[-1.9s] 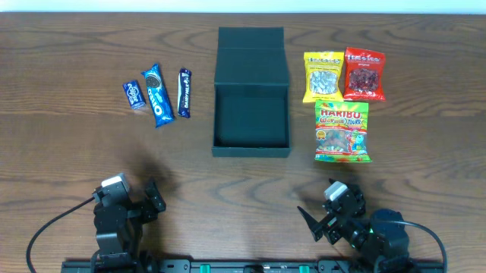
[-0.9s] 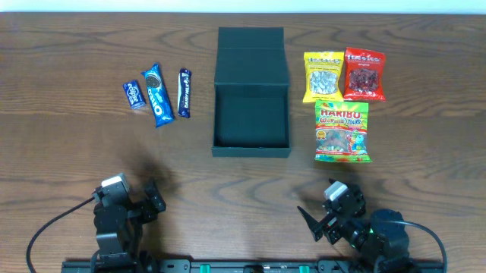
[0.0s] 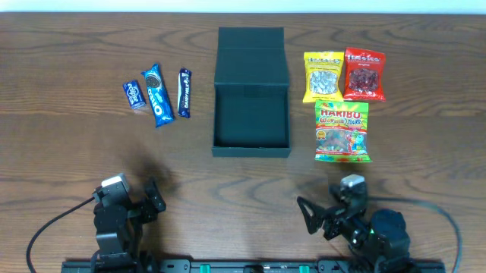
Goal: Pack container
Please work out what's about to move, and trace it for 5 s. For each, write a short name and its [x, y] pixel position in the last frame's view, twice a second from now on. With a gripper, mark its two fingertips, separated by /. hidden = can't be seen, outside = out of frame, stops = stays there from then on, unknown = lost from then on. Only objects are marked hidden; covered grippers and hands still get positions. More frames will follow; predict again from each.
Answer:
green Haribo bag: [342, 132] [342, 132] [342, 132] [342, 132] [345, 126] [333, 141] [319, 130] [273, 97] [265, 109] [260, 121] [260, 121]
right gripper: [298, 197]/[332, 186] [305, 177]/[327, 173] [320, 139]/[342, 139] [322, 129]/[343, 129] [328, 126]/[337, 126] [323, 137]/[332, 138] [315, 130]/[324, 131] [270, 113]/[278, 113] [258, 117]/[269, 117] [250, 120]/[272, 120] [288, 167]/[310, 165]

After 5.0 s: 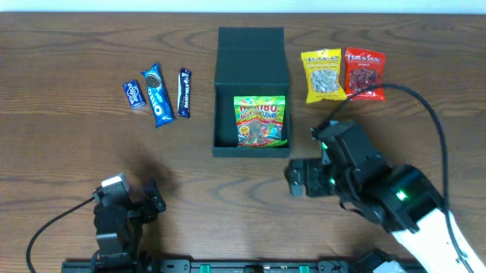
blue Oreo pack: [158, 96] [158, 96] [158, 96] [158, 96] [158, 96] [158, 96] [158, 96] [158, 96] [164, 95] [197, 89] [220, 96]
left gripper: [152, 178]/[149, 183] [164, 177]/[159, 182] [167, 144]/[156, 145] [169, 110]/[153, 109] [167, 88]/[150, 87] [166, 82]/[149, 84] [167, 87]/[150, 90] [165, 91]/[151, 94] [168, 92]/[158, 94] [202, 88]/[191, 88] [227, 97]/[215, 95]
right gripper: [288, 167]/[310, 165] [323, 216]/[349, 215] [322, 208]/[348, 208] [321, 200]/[347, 201] [320, 191]/[347, 194] [320, 186]/[348, 190] stops

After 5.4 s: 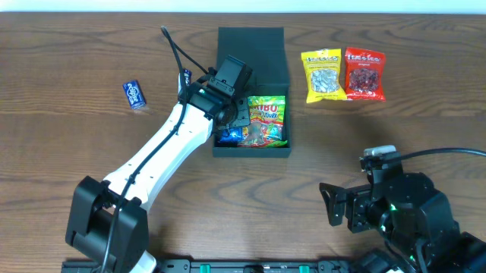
red Hacks candy bag: [364, 74] [364, 74] [364, 74] [364, 74] [364, 74] [366, 74] [334, 80] [302, 86] [270, 93] [264, 112] [261, 123]
left gripper: [240, 115]/[226, 112] [243, 115]/[224, 112] [217, 93]/[202, 89] [173, 67]/[159, 68] [177, 67]/[163, 68] [179, 67]/[166, 68] [171, 63]/[157, 65] [162, 59]/[148, 61] [153, 55]/[140, 58] [146, 53]/[132, 56] [144, 52]/[130, 55]
right gripper: [320, 184]/[348, 190] [327, 177]/[354, 184] [329, 116]/[351, 114] [345, 73]/[364, 70] [362, 76]/[378, 77] [364, 84]/[372, 83] [339, 84]/[345, 82] [314, 84]/[318, 80] [289, 83]/[291, 79] [285, 93]/[278, 84] [273, 111]/[265, 99]

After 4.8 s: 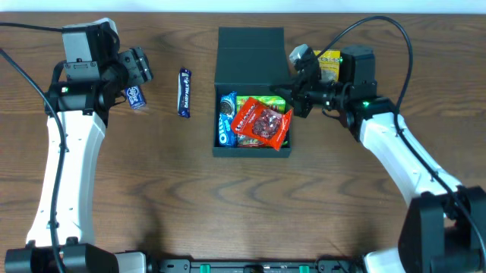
dark green box with hinged lid: [251, 94] [251, 94] [251, 94] [251, 94] [251, 94] [249, 91] [248, 90] [248, 90] [248, 90] [247, 88] [245, 85]
green Haribo bag: [260, 121] [260, 121] [260, 121] [260, 121] [260, 121] [259, 118] [259, 117] [259, 117] [259, 117] [260, 114] [261, 109]
red Hacks candy bag: [261, 123] [261, 123] [261, 123] [261, 123] [261, 119] [262, 107] [262, 107] [260, 116] [259, 116] [258, 111] [257, 104]
left gripper: [142, 52]/[128, 55] [144, 52]/[130, 56] [144, 52]/[130, 56] [144, 53]/[130, 57] [144, 53]/[130, 57] [144, 53]/[130, 56] [144, 53]/[130, 57] [144, 53]/[130, 57] [144, 54]/[130, 58] [143, 58]/[130, 62] [141, 65]/[128, 68]
right gripper: [283, 99]/[272, 87] [271, 116]/[264, 101] [267, 123]/[261, 104] [265, 124]/[257, 106] [269, 118]/[261, 104] [269, 106]/[265, 98] [268, 101]/[262, 89] [267, 106]/[256, 87] [270, 117]/[261, 98] [269, 112]/[263, 100] [269, 99]/[265, 91]

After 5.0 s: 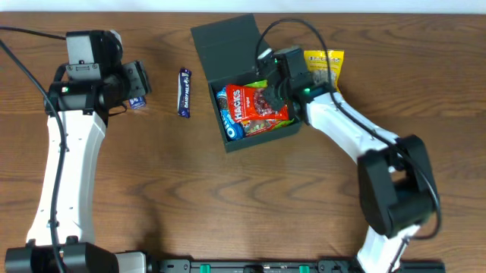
blue Oreo pack: [229, 114] [229, 114] [229, 114] [225, 112] [222, 111] stops
red Hacks candy bag: [257, 103] [257, 103] [256, 103] [253, 104] [249, 106] [247, 107] [248, 105] [248, 104] [248, 99] stops
left gripper: [141, 65]/[128, 68] [169, 80]/[161, 82] [204, 93]/[200, 97] [198, 88]/[194, 92] [192, 83]/[187, 86] [185, 78]/[180, 81] [174, 74]/[169, 76] [163, 70]/[157, 71] stops
right gripper: [269, 99]/[265, 90] [302, 93]/[302, 77] [297, 119]/[297, 107] [284, 117]/[283, 106] [271, 115]/[270, 105] [261, 113]/[258, 105] [257, 114]/[255, 106] [254, 115]/[251, 107] [254, 111]/[251, 102] [258, 106]/[254, 95] [277, 95]/[273, 82]

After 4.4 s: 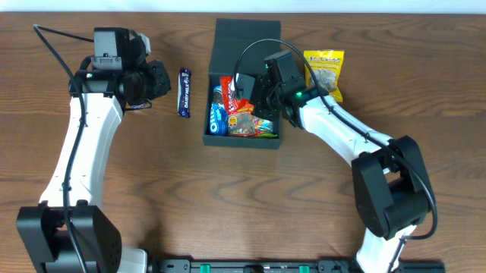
yellow Hacks candy bag: [323, 76] [323, 76] [323, 76] [323, 76] [323, 76] [324, 74] [331, 40] [304, 72] [277, 104] [260, 125] [258, 125]
left gripper: [163, 70]/[157, 71] [163, 70]/[157, 71] [163, 70]/[157, 71] [163, 70]/[156, 71] [163, 70]/[156, 71] [162, 70]/[156, 71] [161, 65]/[155, 67] [150, 65]/[144, 66] [138, 64]/[132, 66] [131, 64]/[125, 66] [131, 63]/[125, 65]
right gripper: [254, 108]/[250, 98] [273, 97]/[269, 84] [292, 86]/[288, 71] [314, 84]/[314, 64] [307, 90]/[308, 71] [316, 84]/[316, 75] [325, 61]/[326, 52] [298, 87]/[299, 78] [271, 113]/[272, 105] [255, 130]/[257, 121] [261, 129]/[259, 120]

